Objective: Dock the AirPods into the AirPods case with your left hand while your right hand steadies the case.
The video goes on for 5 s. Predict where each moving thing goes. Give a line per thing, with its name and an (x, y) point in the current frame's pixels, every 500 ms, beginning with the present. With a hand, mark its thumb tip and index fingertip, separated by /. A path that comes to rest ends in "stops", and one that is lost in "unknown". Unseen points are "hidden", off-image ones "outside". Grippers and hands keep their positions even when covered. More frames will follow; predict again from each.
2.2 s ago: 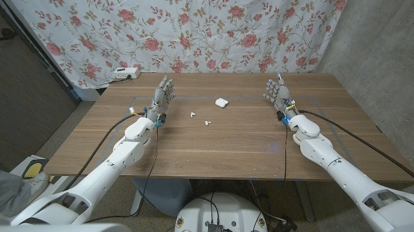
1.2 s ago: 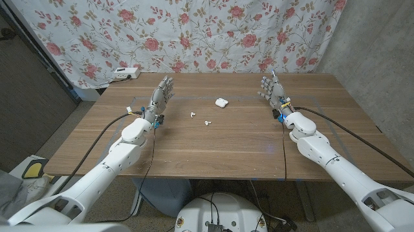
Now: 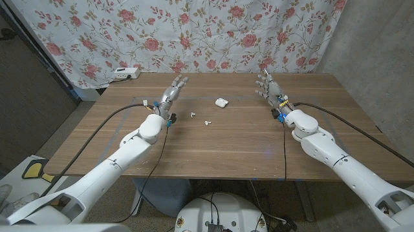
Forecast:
left robot hand: (188, 78)/(180, 75) (194, 78)/(183, 73) (200, 80)/(186, 72) (203, 82)/(189, 72) (206, 84)/(190, 73) (207, 85)/(190, 73) (209, 84)/(189, 72) (210, 85)/(190, 72) (211, 85)/(191, 72) (213, 87)/(195, 72) (215, 90)/(200, 73)

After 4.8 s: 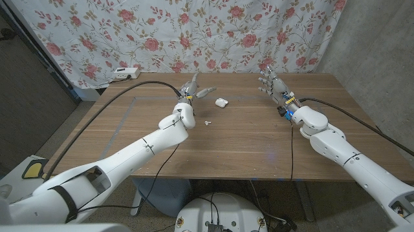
left robot hand: (215, 88)/(198, 72) (215, 92)/(203, 74) (215, 95)/(209, 75) (214, 98)/(213, 77) (214, 98)/(217, 79) (214, 99)/(221, 80) (215, 100)/(224, 82) (217, 102)/(226, 83) (218, 103)/(228, 84) stops

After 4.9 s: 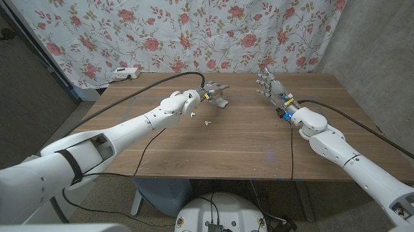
left robot hand: (218, 104)/(230, 86) (217, 104)/(230, 87) (217, 105)/(230, 89) (216, 106)/(230, 90) (216, 107)/(230, 91) (216, 108)/(231, 91) (217, 109)/(231, 92) stops

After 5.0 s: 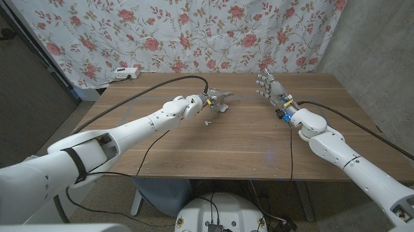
white AirPods case: (223, 107) (223, 102) (221, 96) (220, 92) (220, 88) (221, 85) (222, 82) (223, 81) (224, 81) (226, 81) (228, 81)
left robot hand: (218, 111)/(233, 94) (222, 104)/(233, 87) (222, 98)/(230, 80) (221, 94)/(226, 74) (221, 90)/(224, 69) (225, 88)/(222, 67) (226, 85)/(220, 66) (227, 85)/(219, 66) (227, 85)/(219, 66) (229, 85)/(219, 66) (231, 86)/(220, 66)
right robot hand: (265, 68)/(258, 75) (266, 69)/(259, 75) (266, 69)/(259, 75) (266, 68)/(259, 75) (266, 68)/(259, 74) (264, 68)/(260, 73) (263, 68)/(261, 72) (260, 68)/(257, 75) (256, 69)/(253, 79) (250, 71)/(249, 75) (244, 73)/(245, 71)

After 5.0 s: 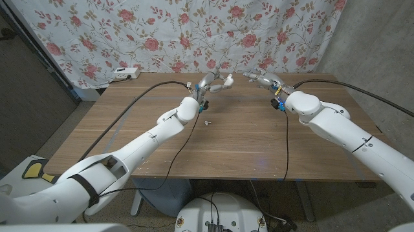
left robot hand: (231, 86)/(220, 66) (232, 86)/(221, 66) (234, 86)/(221, 66) (235, 86)/(222, 67) (235, 86)/(223, 67) (235, 86)/(223, 67) (236, 86)/(223, 67) (236, 86)/(224, 66) (236, 86)/(225, 66) (236, 86)/(227, 65) (237, 86)/(229, 65)
right robot hand: (244, 73)/(245, 71) (241, 73)/(237, 71) (237, 75)/(234, 72) (235, 77)/(233, 72) (233, 77)/(232, 72) (229, 78)/(233, 72) (228, 79)/(233, 72) (229, 80)/(233, 72) (230, 80)/(233, 71) stops

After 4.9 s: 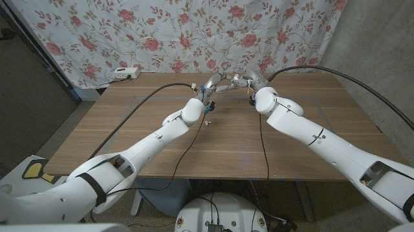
white AirPods case: (235, 81) (236, 82) (238, 82) (239, 81) (242, 80) (246, 79) (249, 77) stops
left robot hand: (237, 86)/(228, 65) (238, 87)/(230, 65) (238, 87)/(230, 65) (239, 86)/(230, 65) (238, 85)/(226, 66) (236, 85)/(221, 67) (233, 84)/(215, 68) (228, 82)/(208, 68) (220, 82)/(202, 66) (212, 81)/(194, 65) (206, 81)/(185, 65)
right robot hand: (232, 81)/(235, 70) (233, 82)/(236, 71) (234, 83)/(236, 71) (236, 82)/(235, 71) (239, 81)/(238, 71) (243, 80)/(241, 71) (246, 79)/(246, 70) (248, 78)/(256, 66) (249, 77)/(259, 64) stops

